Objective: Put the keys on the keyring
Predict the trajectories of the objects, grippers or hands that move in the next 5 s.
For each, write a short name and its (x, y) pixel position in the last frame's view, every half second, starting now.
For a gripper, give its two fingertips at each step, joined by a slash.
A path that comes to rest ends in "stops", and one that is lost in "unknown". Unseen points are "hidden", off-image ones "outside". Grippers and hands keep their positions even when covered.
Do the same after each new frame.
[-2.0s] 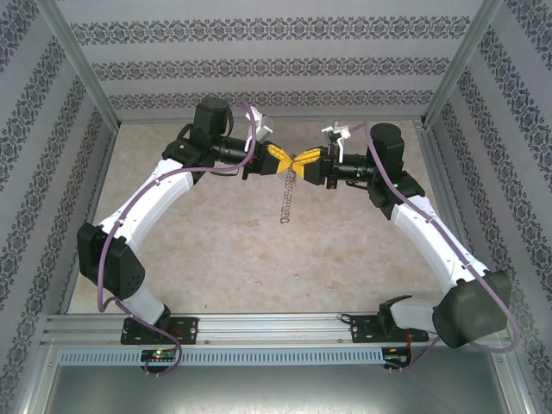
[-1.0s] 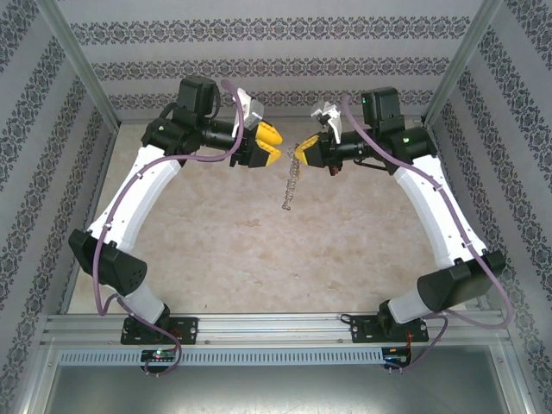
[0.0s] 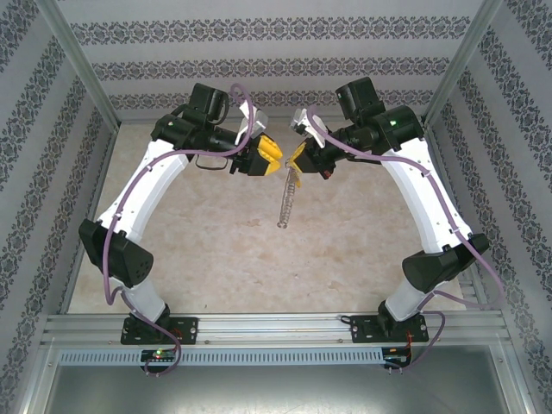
robot's left gripper: (281, 157)/(279, 166) (286, 162)/(284, 170) (288, 166)/(288, 168) (288, 167)/(288, 167) (290, 167)/(290, 167) (290, 167)/(290, 167) (291, 167)/(291, 167) (291, 168)/(291, 168) (292, 167)/(292, 167) (293, 164)/(293, 164) (294, 162)/(294, 162)
robot's right gripper: (291, 164)/(291, 164) (290, 165)/(290, 165) (290, 164)/(290, 164) (302, 166)/(307, 157) (307, 173)/(311, 166) (300, 170)/(303, 164) (297, 173)/(297, 172) (293, 179)/(293, 179) (288, 185)/(291, 179) (305, 176)/(309, 168) (299, 172)/(302, 165)

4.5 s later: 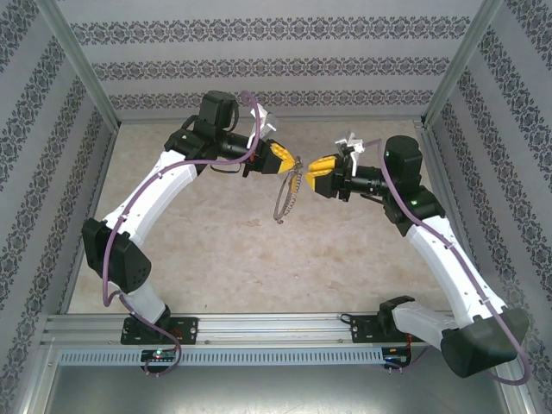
robot's left gripper: (293, 164)/(293, 164) (294, 162)/(294, 162) (295, 163)/(295, 163) (294, 158)/(294, 163) (276, 159)/(275, 166) (276, 163)/(274, 169) (278, 168)/(277, 173) (283, 170)/(282, 175) (285, 169)/(284, 172) (281, 162)/(281, 168) (281, 159)/(280, 165)
robot's right gripper: (306, 177)/(309, 169) (300, 171)/(302, 164) (297, 170)/(298, 164) (296, 165)/(296, 164) (293, 161)/(294, 161) (289, 170)/(289, 170) stops

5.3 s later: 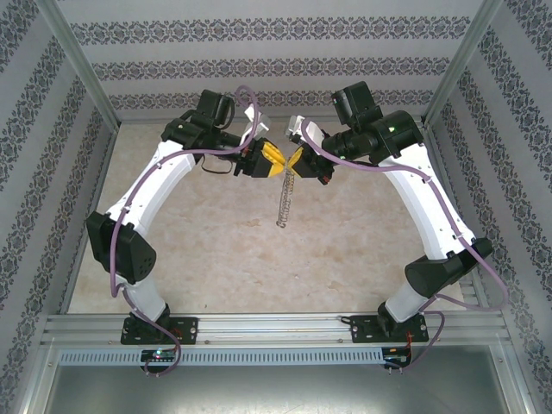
metal keyring holder with small rings: (285, 194) (286, 193) (286, 193) (286, 191) (286, 190) (286, 190) (275, 190) (276, 187) (294, 185) stops
key with yellow head: (292, 179) (292, 181) (292, 182) (293, 181) (293, 177) (295, 178) (293, 177) (294, 176) (302, 174) stops
robot's left gripper: (284, 163)/(282, 169) (285, 166)/(284, 172) (286, 170)/(286, 170) (289, 170)/(289, 170) (289, 165)/(289, 165) (289, 165)/(289, 165) (290, 163)/(290, 163) (291, 165)/(291, 165) (294, 161)/(294, 161) stops
robot's right gripper: (290, 168)/(290, 168) (289, 168)/(289, 168) (289, 169)/(289, 169) (307, 172)/(313, 162) (304, 174)/(309, 165) (294, 173)/(296, 167) (293, 173)/(293, 173) (287, 182)/(290, 176) (309, 174)/(314, 165) (303, 163)/(306, 156) (300, 161)/(303, 154)

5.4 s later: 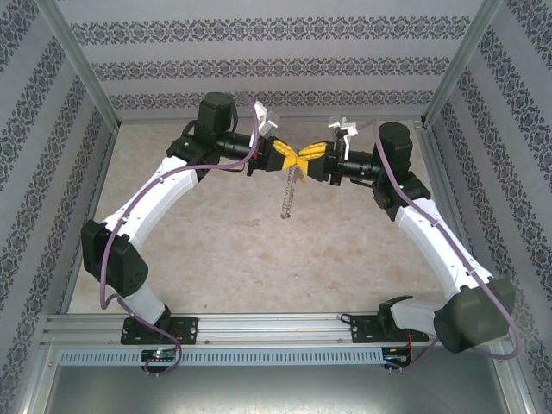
robot's left gripper: (296, 160)/(296, 160) (296, 156)/(296, 159) (282, 152)/(282, 161) (282, 159)/(281, 167) (283, 162)/(282, 169) (286, 164)/(285, 171) (287, 165)/(286, 169) (288, 165)/(288, 165) (292, 162)/(292, 162) stops
robot's right gripper: (298, 161)/(300, 155) (298, 158)/(298, 158) (301, 148)/(301, 148) (292, 162)/(292, 162) (292, 163)/(292, 162) (291, 161)/(291, 161) (289, 163)/(289, 163) (289, 165)/(291, 156) (309, 180)/(315, 166) (293, 178)/(298, 164) (295, 175)/(295, 174)

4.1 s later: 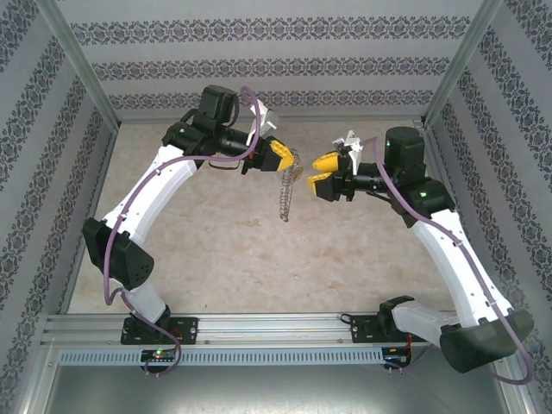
robot's right gripper: (307, 181)/(313, 167) (293, 176)/(297, 164) (294, 175)/(295, 175) (282, 189)/(287, 179) (311, 172)/(317, 161) (299, 166)/(300, 164) (294, 182)/(296, 174) (305, 166)/(307, 161) (296, 171)/(297, 167) (311, 162)/(314, 156) (301, 166)/(303, 158)

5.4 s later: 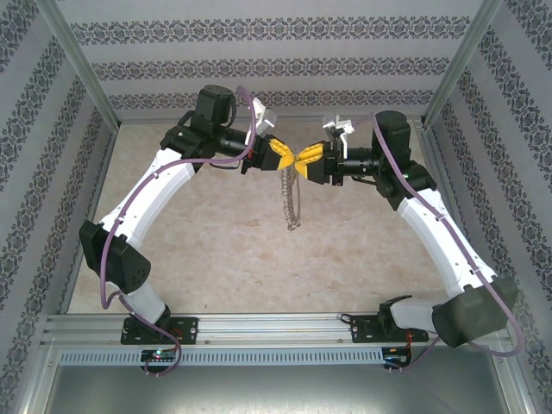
key with yellow head: (293, 173) (296, 176) (298, 174) (293, 178) (295, 186) (295, 187) (293, 186) (294, 187) (293, 184) (295, 182) (299, 181)
robot's left gripper: (292, 160)/(292, 160) (293, 160)/(293, 160) (293, 154)/(292, 160) (279, 152)/(278, 161) (278, 160)/(277, 168) (289, 167)/(287, 174) (290, 167)/(288, 173) (291, 169)/(290, 173) (291, 169)/(291, 170) (294, 170)/(294, 170) (296, 164)/(296, 164)
robot's right gripper: (296, 166)/(297, 160) (295, 163)/(296, 159) (297, 160)/(297, 159) (293, 161)/(293, 161) (294, 170)/(294, 170) (294, 171)/(294, 171) (294, 172)/(294, 172) (295, 173)/(295, 173) (294, 170)/(294, 169) (303, 171)/(308, 160) (312, 176)/(317, 167)

